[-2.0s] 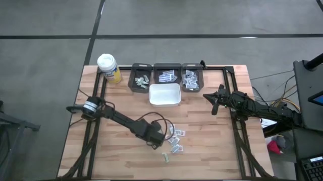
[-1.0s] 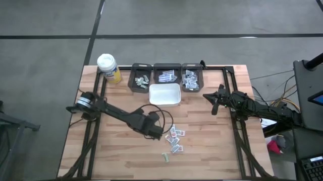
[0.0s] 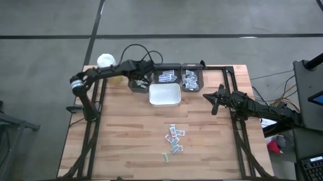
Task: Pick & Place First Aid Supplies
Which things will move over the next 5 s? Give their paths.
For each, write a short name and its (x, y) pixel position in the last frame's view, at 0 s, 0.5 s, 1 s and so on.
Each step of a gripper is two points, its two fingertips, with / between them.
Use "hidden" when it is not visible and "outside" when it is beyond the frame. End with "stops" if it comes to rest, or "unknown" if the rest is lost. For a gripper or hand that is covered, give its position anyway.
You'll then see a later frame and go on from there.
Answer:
pale green packet: (145, 79) (145, 82) (144, 86) hidden (144, 86) stops
robot's left gripper: (140, 72)/(140, 72) (142, 78)/(142, 79) (144, 75)/(146, 77) (163, 114)/(164, 117) (170, 137)/(172, 140) (166, 149)/(167, 152) (167, 151)/(168, 153) (165, 153)/(166, 155) (162, 150)/(163, 151) (158, 144)/(158, 144) (153, 135)/(153, 135)

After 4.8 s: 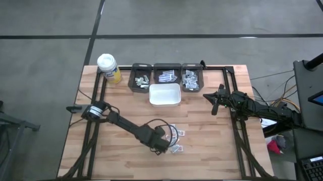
robot's left gripper: (156, 139)/(156, 139) (153, 131)/(153, 131) (148, 109)/(148, 109) (153, 112)/(154, 113) (151, 126)/(156, 129) (150, 125)/(154, 127) (149, 124)/(153, 126) (149, 124)/(149, 124) (147, 86)/(147, 86) (143, 73)/(143, 73) (140, 76)/(143, 78)

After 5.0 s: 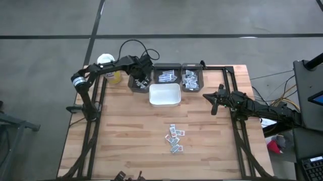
white and red sachet: (170, 138) (170, 138) (170, 138) hidden hidden hidden hidden hidden hidden (154, 97) (154, 97)
robot's left gripper: (140, 76)/(143, 78) (160, 92)/(162, 95) (170, 123)/(171, 127) (170, 135)/(172, 138) (164, 134)/(166, 137) (160, 134)/(160, 134) (168, 115)/(168, 115) (163, 88)/(163, 89) (162, 90)/(164, 92) (174, 120)/(175, 124) (178, 126)/(179, 130)

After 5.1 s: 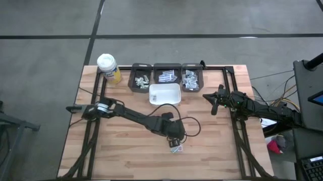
robot's left gripper: (177, 127)/(178, 131) (174, 127)/(175, 131) (171, 128)/(173, 131) (175, 130)/(175, 130) (178, 126)/(178, 126) (175, 125)/(176, 127) (172, 126)/(175, 128) (173, 126)/(176, 128) (172, 127)/(175, 129) (168, 129)/(169, 130) (170, 127)/(170, 127)

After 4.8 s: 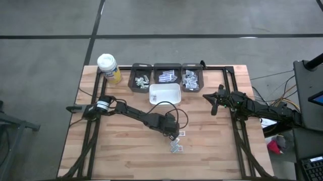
robot's left gripper: (169, 129)/(169, 129) (172, 122)/(172, 122) (172, 118)/(172, 118) (167, 123)/(170, 126) (167, 123)/(169, 126) (168, 124)/(171, 127) (169, 125)/(170, 125) (173, 126)/(173, 126) (175, 122)/(175, 122) (177, 121)/(177, 121) (178, 112)/(178, 112)

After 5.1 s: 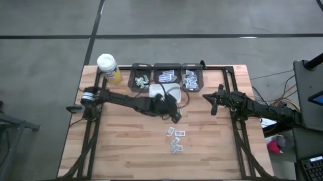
white and red sachet: (178, 112) (172, 103) (167, 97) (167, 97) (167, 98) (167, 98) (167, 98) (167, 98) (167, 98) hidden hidden
robot's left gripper: (176, 105)/(176, 105) (164, 89)/(164, 89) (164, 91)/(165, 92) (173, 111)/(174, 115) (171, 124)/(173, 127) (170, 127)/(172, 130) (165, 131)/(167, 132) (169, 124)/(169, 124) (168, 90)/(168, 90) (168, 95)/(168, 95) (169, 95)/(170, 98)

